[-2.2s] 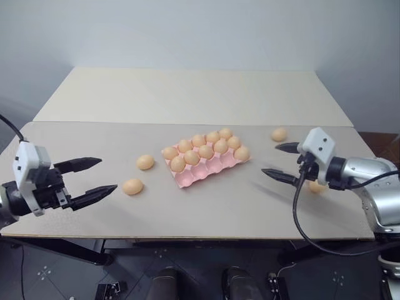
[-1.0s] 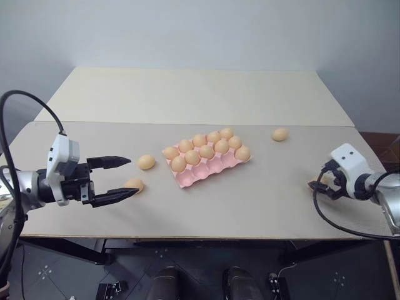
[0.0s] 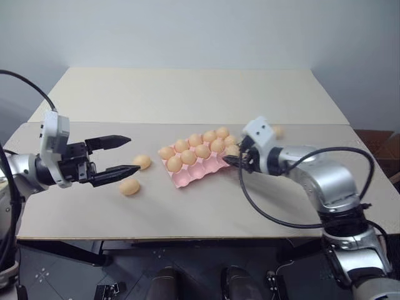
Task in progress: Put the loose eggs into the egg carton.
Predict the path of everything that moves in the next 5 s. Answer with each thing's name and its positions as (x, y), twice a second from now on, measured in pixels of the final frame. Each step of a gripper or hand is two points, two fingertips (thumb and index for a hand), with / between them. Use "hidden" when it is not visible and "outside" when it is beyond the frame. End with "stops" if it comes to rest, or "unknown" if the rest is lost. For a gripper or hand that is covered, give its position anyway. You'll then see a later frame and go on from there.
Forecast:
brown egg: (234, 152) (224, 151) (225, 158) (222, 157) (221, 157) (220, 157) (217, 157) (219, 157) stops
brown egg: (276, 132) (273, 131) hidden (270, 131) (269, 131) (269, 131) (266, 129) (268, 130) stops
brown egg: (129, 187) (127, 188) (129, 187) (127, 189) (125, 190) (125, 190) (121, 191) (123, 190) (126, 189) stops
brown egg: (142, 162) (139, 162) (141, 162) (138, 163) (137, 164) (137, 164) (132, 165) (135, 164) stops
left gripper: (131, 139)/(141, 167) (131, 140)/(141, 167) (131, 146)/(140, 172) (127, 155)/(136, 180) (126, 152)/(135, 177) (122, 153)/(132, 179) (120, 152)/(131, 179) (120, 156)/(131, 181) (121, 159)/(131, 184) (125, 160)/(135, 186) (128, 164)/(136, 191)
right gripper: (233, 149)/(222, 157) (227, 141)/(215, 151) (260, 136)/(241, 154) (306, 155)/(287, 173) (282, 128)/(265, 139) (267, 122)/(257, 135) (261, 122)/(256, 133) (273, 133)/(260, 145) (284, 145)/(265, 158) (288, 154)/(270, 171) (287, 155)/(273, 177)

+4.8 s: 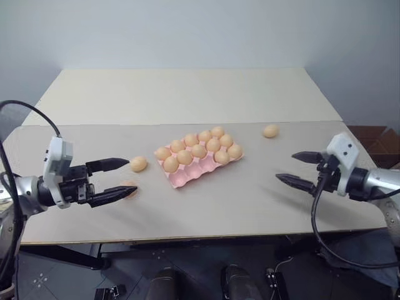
brown egg: (271, 131) (270, 131) (270, 147) (269, 148) (271, 149) (251, 135) (210, 155) (208, 162) stops
brown egg: (127, 189) (126, 189) (129, 187) (127, 188) (126, 189) (123, 190) (126, 189) (126, 189) (126, 188) (127, 184) (128, 181)
left gripper: (129, 161)/(138, 187) (126, 169)/(132, 196) (103, 178)/(122, 194) (115, 164)/(127, 189) (123, 163)/(131, 190) (115, 153)/(124, 181) (112, 149)/(121, 177) (108, 157)/(117, 184) (95, 169)/(106, 191) (109, 170)/(118, 189) (122, 172)/(131, 187)
right gripper: (291, 156)/(275, 176) (280, 154)/(270, 178) (274, 149)/(264, 173) (271, 136)/(257, 155) (271, 142)/(258, 153) (250, 127)/(239, 141) (209, 146)/(198, 160) (218, 153)/(207, 167) (256, 153)/(247, 181) (264, 154)/(255, 181) (272, 154)/(262, 182)
human hand: outside (304, 124)/(292, 114) (273, 154)/(258, 146) outside outside outside outside outside outside outside outside

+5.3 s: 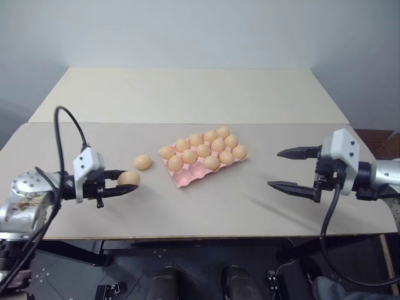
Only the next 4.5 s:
brown egg: (129, 179) (155, 173) (185, 170) (193, 170) (198, 169) (196, 169) stops
brown egg: (143, 162) (143, 162) (142, 163) (138, 164) (144, 162) (143, 162) (137, 156) (132, 148) (160, 164) (180, 178)
left gripper: (130, 172)/(139, 186) (155, 159)/(164, 177) (182, 148)/(191, 170) (126, 141)/(138, 167) (96, 166)/(112, 191) (127, 143)/(144, 157) (130, 145)/(144, 157) (134, 142)/(147, 154) (158, 148)/(168, 166) (167, 149)/(174, 171)
right gripper: (277, 154)/(267, 182) (279, 155)/(269, 184) (281, 156)/(269, 185) (277, 157)/(265, 186) (272, 161)/(261, 188) (273, 157)/(261, 184) (276, 155)/(263, 184) (279, 156)/(265, 184) stops

